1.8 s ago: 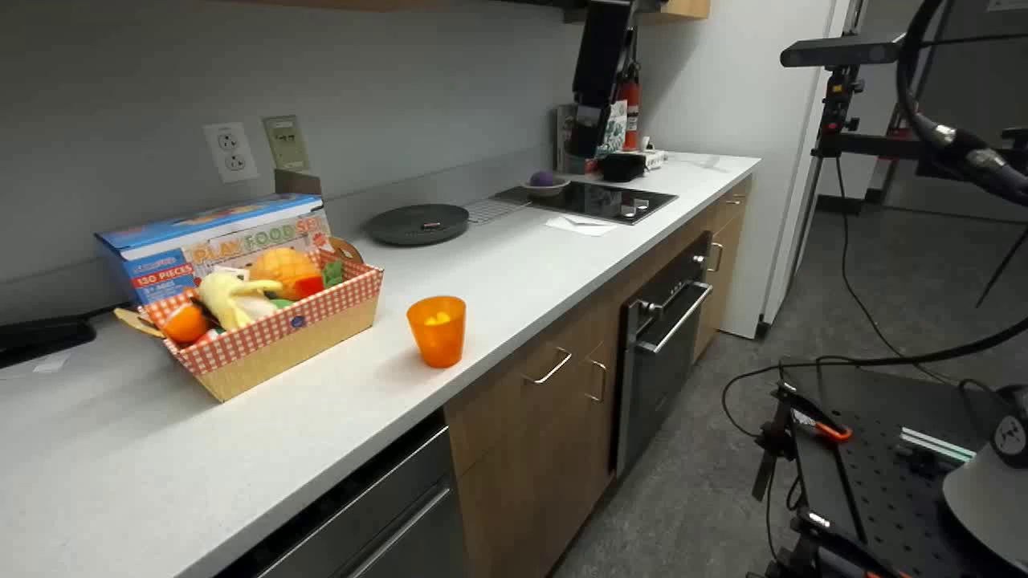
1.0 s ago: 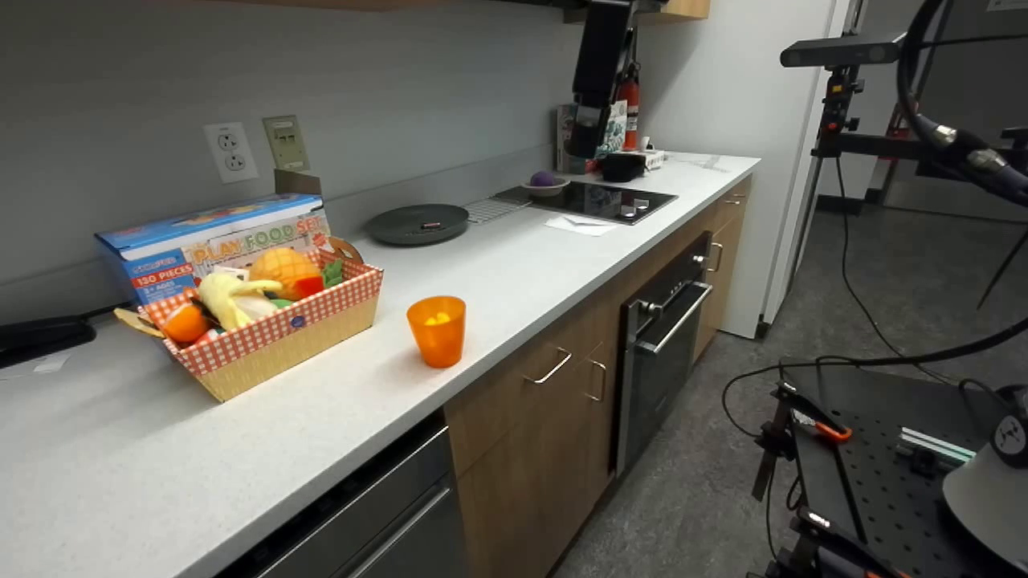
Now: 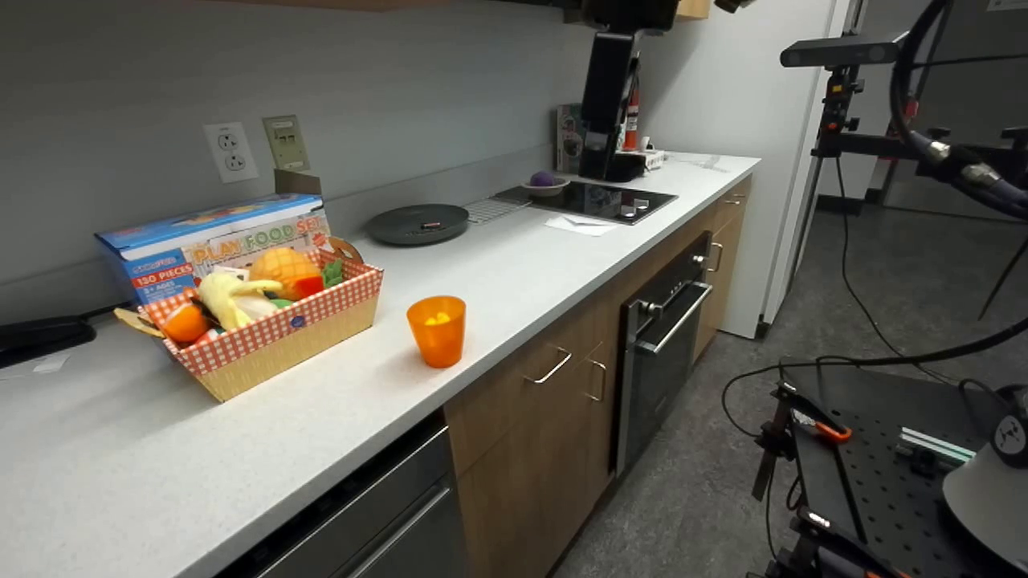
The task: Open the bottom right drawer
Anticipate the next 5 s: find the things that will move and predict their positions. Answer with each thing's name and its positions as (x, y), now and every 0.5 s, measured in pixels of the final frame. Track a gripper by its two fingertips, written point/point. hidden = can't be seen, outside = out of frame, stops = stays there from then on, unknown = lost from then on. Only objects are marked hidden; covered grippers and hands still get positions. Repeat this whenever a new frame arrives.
gripper: (602, 159)/(591, 175) (637, 208)/(616, 231) (651, 224)/(614, 245) (652, 225)/(614, 245) (662, 264)/(619, 281) (661, 301)/(613, 310) (646, 312)/(598, 313) (647, 318)/(599, 321) (648, 343)/(601, 348) (623, 352)/(576, 352) (613, 361)/(568, 359)

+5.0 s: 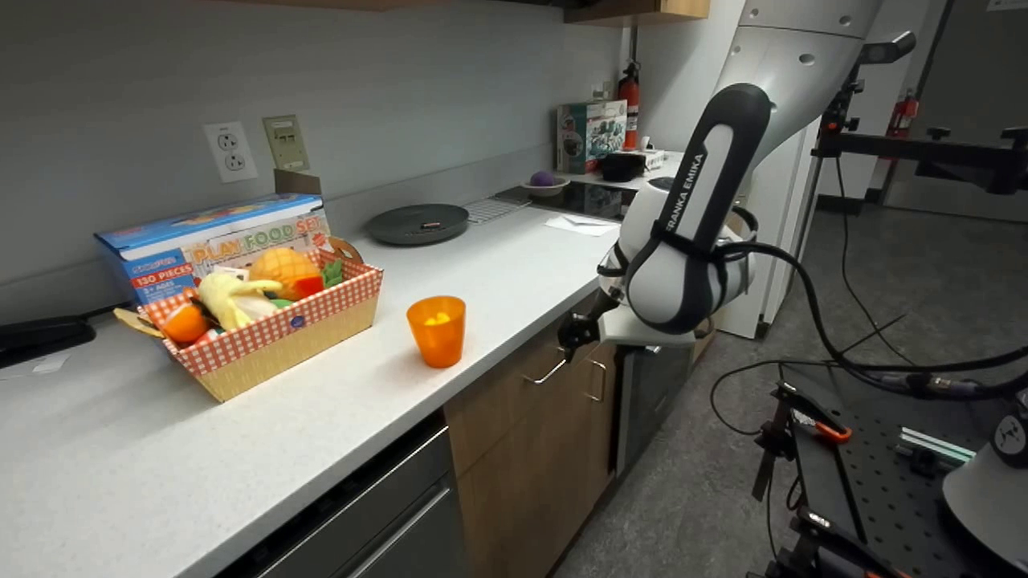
wooden drawer with metal handle: (525, 377) (525, 377) (527, 380) (530, 382) (534, 385) (541, 392) (549, 398) stops
gripper: (613, 361)/(568, 359) (599, 367)/(555, 361) (598, 371)/(555, 363) (599, 374)/(556, 364) (618, 386)/(573, 376) (659, 398)/(612, 391) (658, 392)/(609, 395) (664, 377)/(620, 393) (666, 355)/(625, 373) (668, 355)/(627, 373) (664, 336)/(624, 355)

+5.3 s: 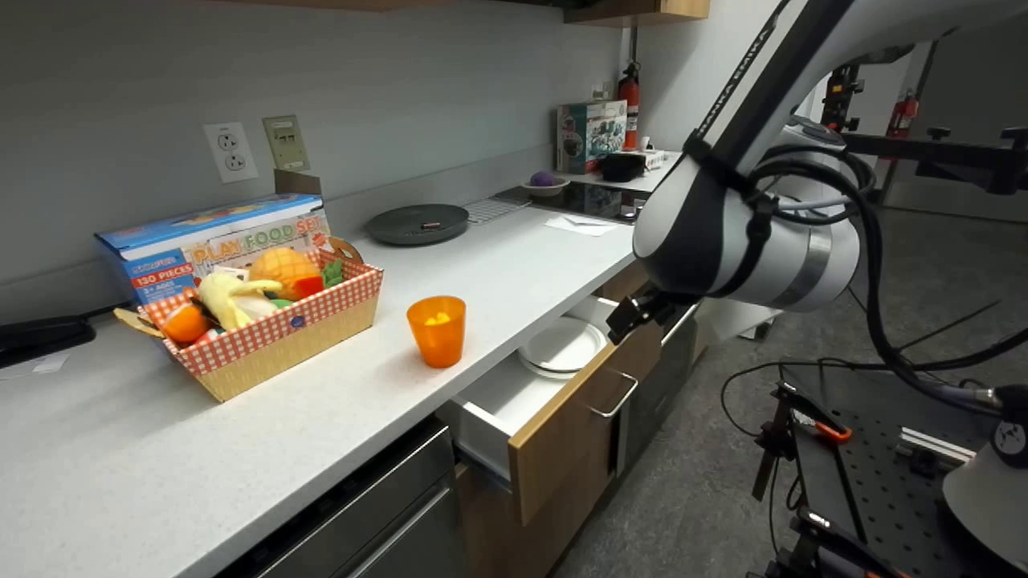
wooden drawer with metal handle: (553, 401) (553, 401) (553, 401) (553, 402) (556, 404) (565, 410) (576, 418) (586, 423) (594, 428) stops
gripper: (653, 320)/(613, 339) (601, 287)/(558, 299) (577, 294)/(535, 308) (595, 324)/(555, 342) (606, 347)/(568, 364) (622, 352)/(586, 371) (657, 362)/(623, 388) (677, 356)/(646, 387) (708, 358)/(678, 392) (678, 333)/(646, 363) (648, 307)/(612, 331)

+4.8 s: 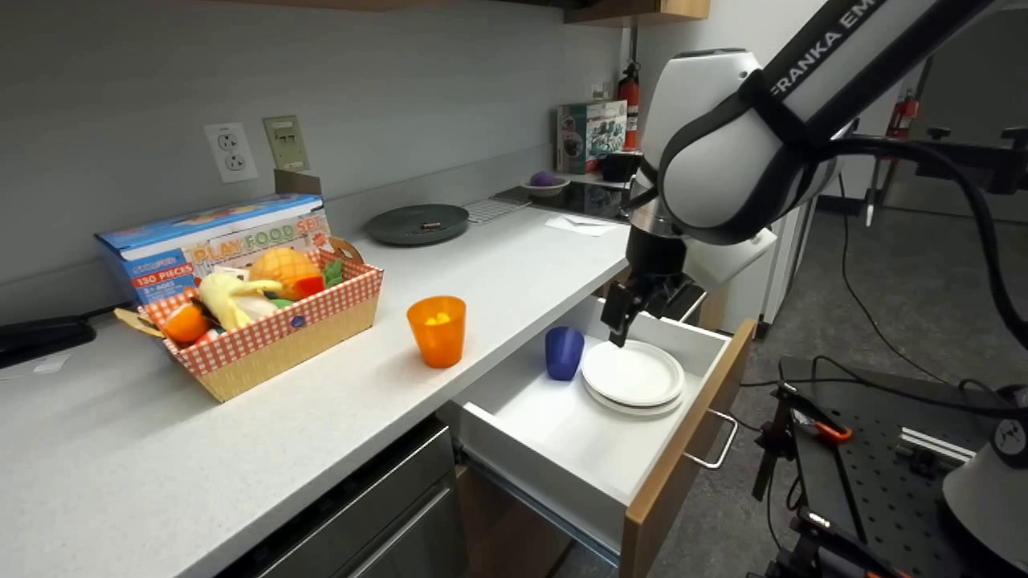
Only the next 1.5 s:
gripper: (654, 316)/(619, 342) (646, 293)/(607, 311) (643, 280)/(602, 294) (643, 280)/(602, 294)

